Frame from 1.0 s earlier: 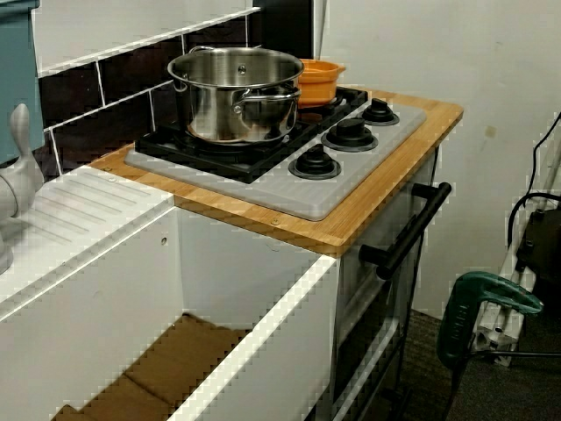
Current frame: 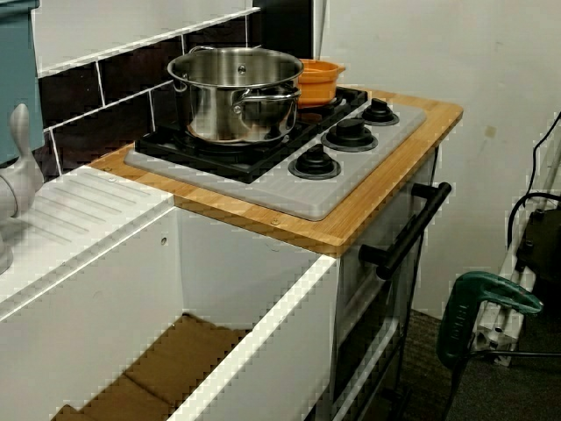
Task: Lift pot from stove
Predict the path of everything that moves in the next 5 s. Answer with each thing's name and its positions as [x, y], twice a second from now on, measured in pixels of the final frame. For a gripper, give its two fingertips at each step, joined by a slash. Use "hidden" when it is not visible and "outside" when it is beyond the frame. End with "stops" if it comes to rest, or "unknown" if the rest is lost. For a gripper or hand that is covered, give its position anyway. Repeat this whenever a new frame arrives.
orange plastic pot: [303, 82] [303, 82] [303, 82] [302, 83] [301, 83] [300, 83] [294, 81] [289, 78] [285, 68] [286, 56] [291, 42]
stainless steel pot: [236, 95] [236, 95] [236, 95] [236, 95] [236, 95] [235, 95] [231, 98] [226, 102] [219, 106] stops
black robot gripper: outside outside [309, 12]/[358, 24] [305, 34]/[352, 47] [301, 56]/[347, 70] [300, 75]/[341, 89] [307, 81]/[335, 92] [314, 82]/[329, 92] [314, 69]/[329, 78] [316, 55]/[331, 64] [318, 39]/[334, 48]

